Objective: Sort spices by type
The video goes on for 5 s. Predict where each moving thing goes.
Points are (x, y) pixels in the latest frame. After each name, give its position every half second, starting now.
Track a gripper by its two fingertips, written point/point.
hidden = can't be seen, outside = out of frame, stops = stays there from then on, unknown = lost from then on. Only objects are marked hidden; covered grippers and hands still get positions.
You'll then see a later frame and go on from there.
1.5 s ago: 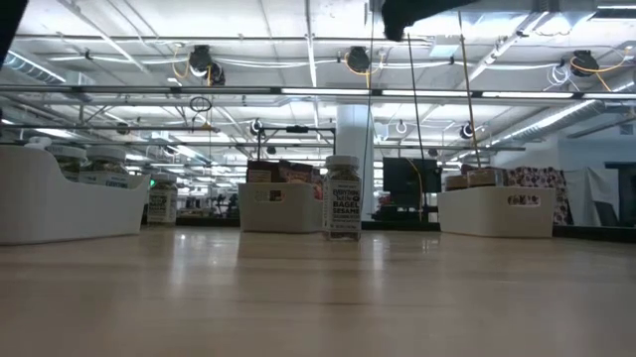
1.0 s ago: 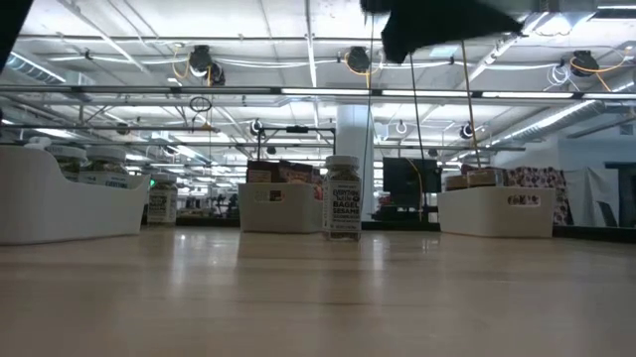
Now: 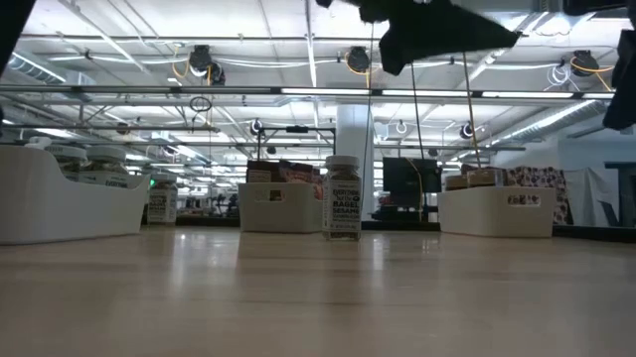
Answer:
bagel seasoning jar: hidden hidden hidden hidden hidden (632, 161) (610, 35) hidden (102, 3) (75, 44) (47, 84)
robot's left gripper: (516, 34)/outside outside outside outside outside outside outside outside outside (111, 75)/(79, 50) (103, 78)/(67, 52)
robot's right gripper: (616, 124)/(616, 124) (624, 72)/(624, 72) outside outside outside outside outside outside (543, 4)/(543, 4) outside outside

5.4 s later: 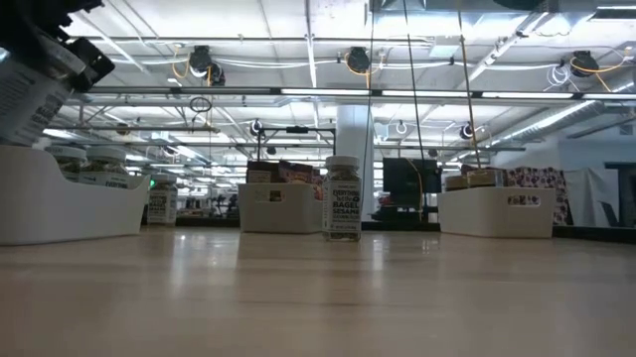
bagel seasoning jar: (30, 99) (25, 124) (61, 146) (83, 168) (93, 180) (87, 184) (73, 186) (73, 186) (73, 186) (66, 186) (48, 186)
robot's left gripper: (86, 90)/(45, 62) (81, 120)/(37, 98) (112, 138)/(86, 124) (142, 149)/(131, 145) (141, 162)/(132, 158) (139, 163)/(131, 159) (138, 163)/(121, 155) (154, 124)/(136, 100) (121, 128)/(91, 121) (107, 149)/(81, 152) (69, 154)/(33, 155)

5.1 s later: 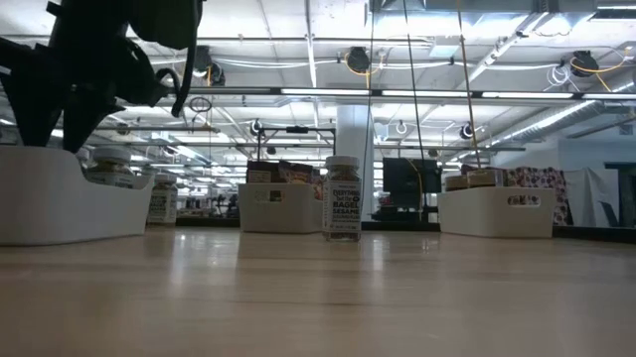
bagel seasoning jar: (45, 186) (38, 186) (31, 186) stops
robot's left gripper: (67, 153)/(31, 154) (51, 155)/(12, 157) (76, 148)/(40, 151) (157, 99)/(134, 85) (303, 46)/(307, 18) (327, 103)/(330, 86) (351, 133)/(356, 120) (352, 139)/(359, 127) (349, 171)/(356, 163) (347, 172)/(356, 168) (346, 184)/(352, 182)
robot's right gripper: outside outside outside outside (437, 10)/(437, 10) (397, 53)/(397, 53) (409, 87)/(409, 87) (426, 94)/(426, 94) (429, 95)/(429, 95) (427, 107)/(427, 107) (426, 106)/(426, 106)

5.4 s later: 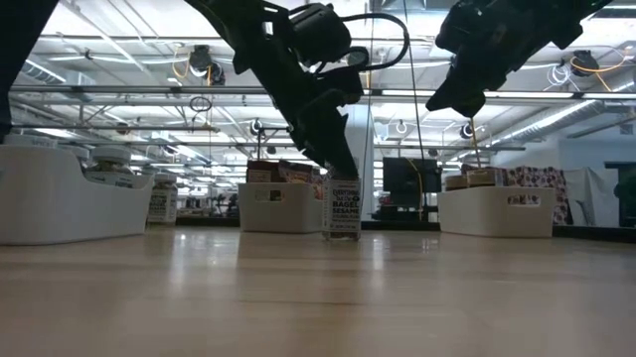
bagel seasoning jar: (342, 198) (333, 165) (240, 113) (177, 123) (114, 133) (88, 155) (86, 164) (85, 169) (83, 173) (79, 184) (78, 186)
robot's left gripper: (349, 179)/(355, 177) (338, 154)/(347, 146) (249, 109)/(266, 98) (157, 97)/(177, 94) (111, 112)/(135, 110) (88, 144)/(113, 143) (84, 153)/(109, 153) (88, 151)/(114, 153) (84, 155)/(108, 159) (77, 153)/(113, 159) (71, 139)/(105, 147)
robot's right gripper: (427, 106)/(427, 106) (426, 106)/(426, 106) (415, 96)/(415, 96) (405, 91)/(405, 91) (387, 97)/(387, 97) (383, 95)/(383, 95) stops

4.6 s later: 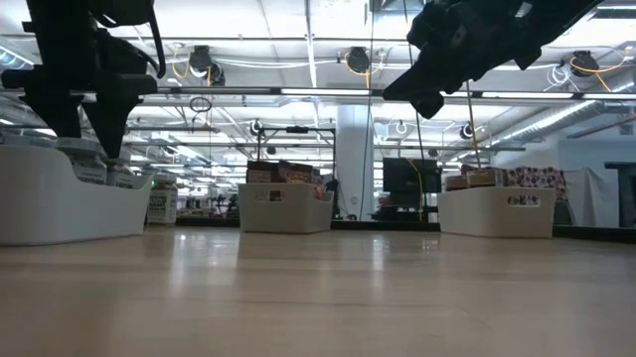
bagel seasoning jar: (162, 200) (162, 200) (162, 200) (162, 200) (162, 200) (162, 200) (162, 200) (162, 200) (162, 200) (172, 182) (168, 130)
robot's left gripper: (77, 153)/(113, 159) (76, 129)/(108, 136) (149, 84)/(180, 81) (163, 122)/(188, 123) (159, 161)/(181, 163) (157, 172)/(183, 174) (156, 183)/(183, 186) (151, 191)/(175, 194) (154, 191)/(174, 193) (160, 181)/(178, 182) (179, 126)/(198, 118)

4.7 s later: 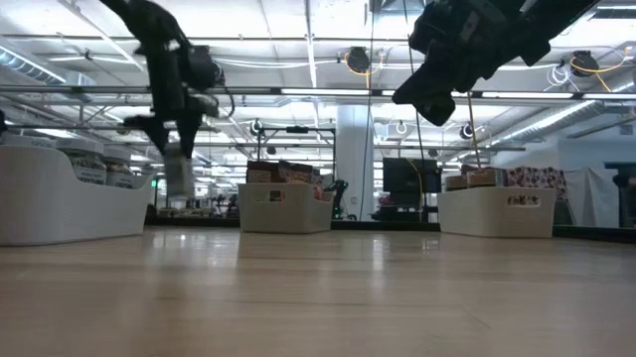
bagel seasoning jar: (178, 171) (161, 103) (145, 35) (78, 80) (25, 125) (33, 164) (37, 185) stops
robot's left gripper: (168, 164)/(186, 162) (178, 95)/(197, 82) (135, 37)/(165, 16) (38, 59)/(75, 54) (8, 105)/(45, 107) (26, 153)/(61, 153) (28, 164)/(60, 166) (21, 164)/(64, 166) (41, 124)/(80, 122) (194, 54)/(221, 34) (307, 3)/outside
robot's right gripper: (393, 98)/(393, 98) (392, 96)/(392, 96) (381, 77)/(381, 77) (378, 93)/(378, 93) (374, 97)/(374, 97) (374, 97)/(374, 97) (374, 96)/(374, 96) (374, 96)/(374, 96) (371, 91)/(371, 91) (363, 43)/(363, 43) outside

